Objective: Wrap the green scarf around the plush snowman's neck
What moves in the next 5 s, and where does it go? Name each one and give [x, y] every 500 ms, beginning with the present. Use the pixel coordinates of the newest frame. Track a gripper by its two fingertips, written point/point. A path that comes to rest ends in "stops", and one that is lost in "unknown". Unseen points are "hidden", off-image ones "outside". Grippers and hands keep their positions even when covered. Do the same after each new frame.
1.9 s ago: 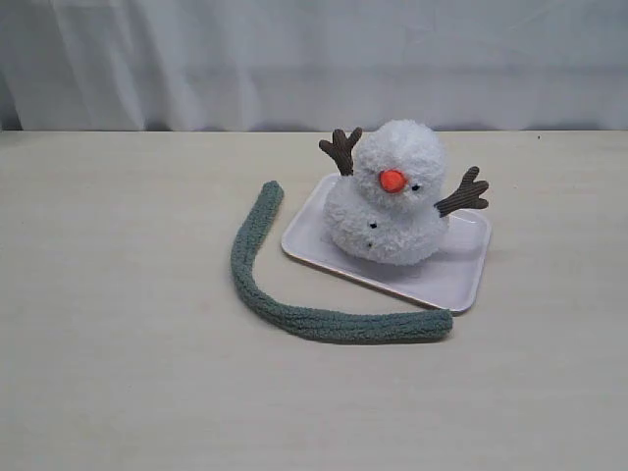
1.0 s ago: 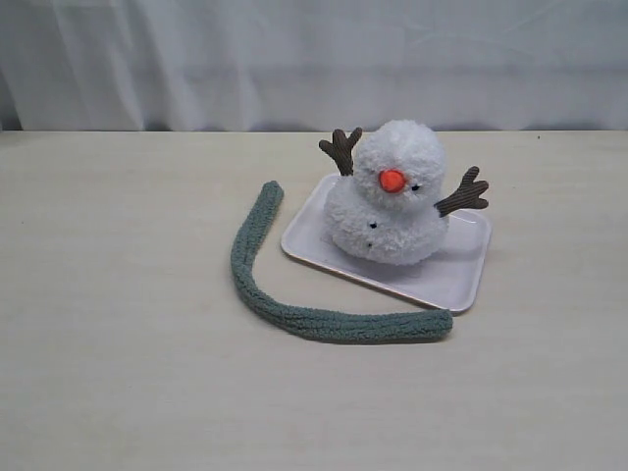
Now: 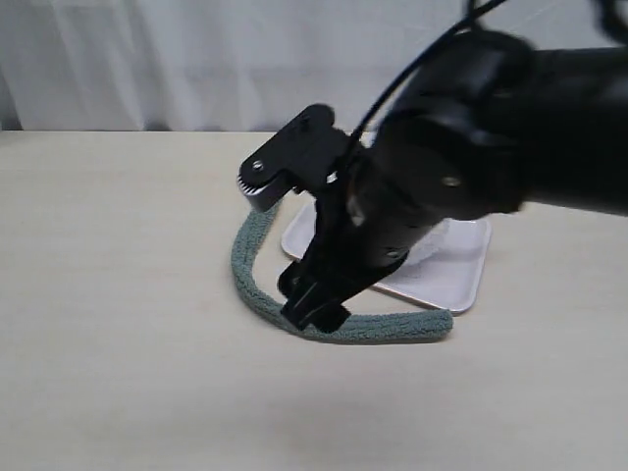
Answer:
green scarf: [312, 288] [312, 288] [312, 288] [313, 288] [301, 265] [289, 241] [383, 196] [361, 183] [376, 179] [385, 177] [384, 181]
robot's right gripper: [308, 301]/[367, 234] [235, 320]/[285, 265] [247, 329]/[285, 285] [263, 312]/[269, 304] [246, 287]/[249, 283] [281, 162]/[285, 156] [364, 129]/[368, 125] [350, 124]/[352, 120] [418, 99]/[421, 95] [411, 110]/[414, 107] [417, 99]/[421, 94]

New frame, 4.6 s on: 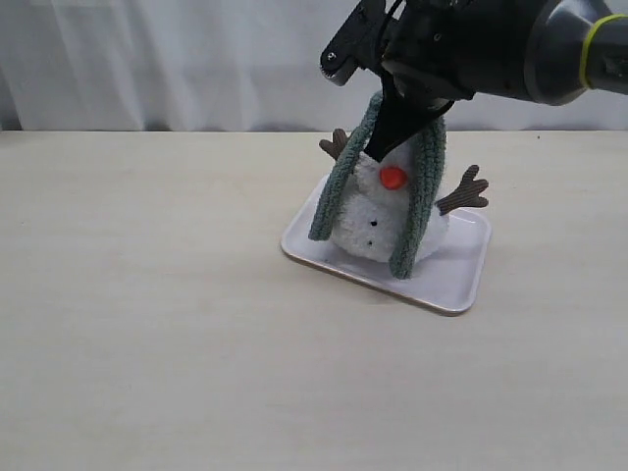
green scarf: [385, 177] [384, 182] [383, 188] [387, 187] [387, 184] [388, 182] [392, 182] [393, 183] [395, 185] stops
robot's right gripper: [414, 104]/[417, 100] [415, 110]/[426, 96] [417, 139]/[460, 107] [413, 121]/[462, 96] [429, 150]/[469, 147] [413, 216]/[451, 209] [440, 210]/[444, 209] [443, 147]/[446, 147] [445, 124]/[453, 123] [440, 135]/[444, 134] [428, 139]/[445, 138]

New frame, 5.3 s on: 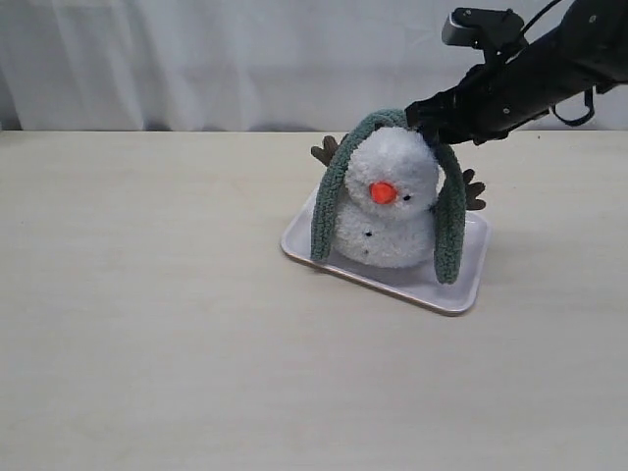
robot's right gripper: [416, 140]/[447, 138] [449, 139]/[481, 135] [504, 90]/[540, 92] [535, 99]/[540, 99] [510, 159]/[539, 162] [491, 216]/[524, 218] [518, 149]/[564, 155] [455, 213]/[499, 212] [435, 235]/[465, 233] [425, 227]/[428, 226] [398, 214]/[401, 214]

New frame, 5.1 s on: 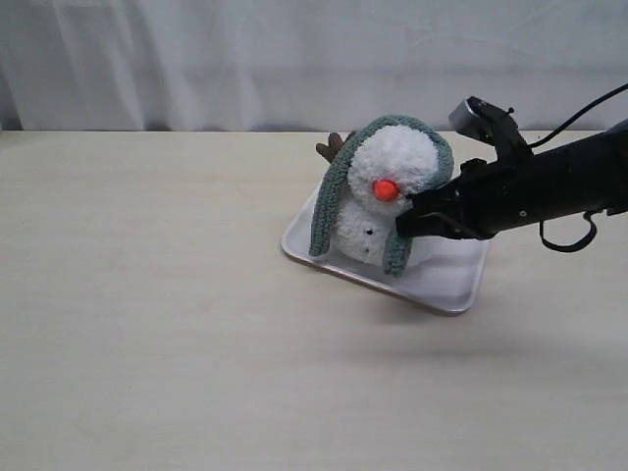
green scarf: [382, 189] [383, 192] [383, 195] [387, 197] [391, 200] [392, 202] stops
robot's right gripper: [399, 228]/[402, 228] [393, 260]/[396, 260] [378, 256]/[406, 257] [397, 234]/[430, 239] [450, 139]/[459, 139] [443, 87]/[447, 87] [418, 136]/[421, 137] [410, 140]/[412, 141] [382, 69]/[416, 74] [273, 187]/[317, 184] [277, 221]/[328, 219]

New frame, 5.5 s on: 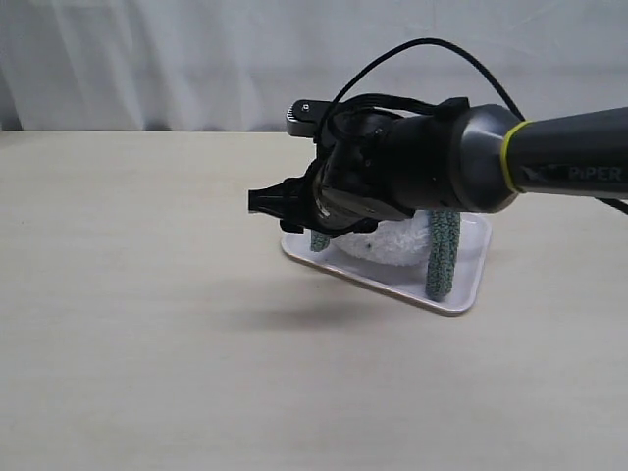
green scarf: [392, 207] [392, 207] [392, 207] [392, 207] [393, 208] [396, 211] [398, 216] [398, 219] [397, 221] stops
robot's right gripper: [294, 214]/[341, 215] [289, 224]/[333, 225] [293, 233]/[335, 231] [293, 238]/[323, 237] [298, 232]/[301, 232] [375, 270]/[379, 268] [399, 292]/[402, 290] [402, 304]/[415, 293] [333, 250]/[378, 224] [331, 161]/[335, 160] [346, 194]/[349, 193]

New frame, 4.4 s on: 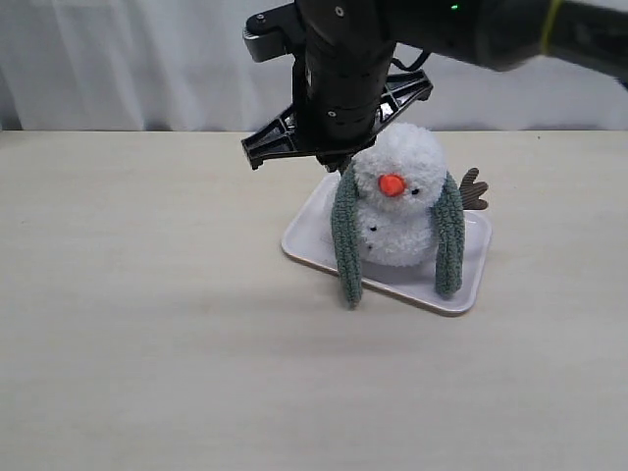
green scarf: [396, 222] [395, 224] [395, 226] [395, 225] [395, 225] [395, 225] [395, 225] [395, 225] [388, 229] [381, 230] [383, 227]
robot's right gripper: [329, 164]/[333, 162] [346, 188]/[349, 186] [342, 175]/[345, 173] [377, 105]/[415, 94] [440, 225]/[488, 221] [420, 264]/[458, 256] [447, 265]/[485, 257] [431, 267]/[464, 261] [396, 272]/[398, 272] [361, 283]/[391, 286] [399, 271]/[444, 279]

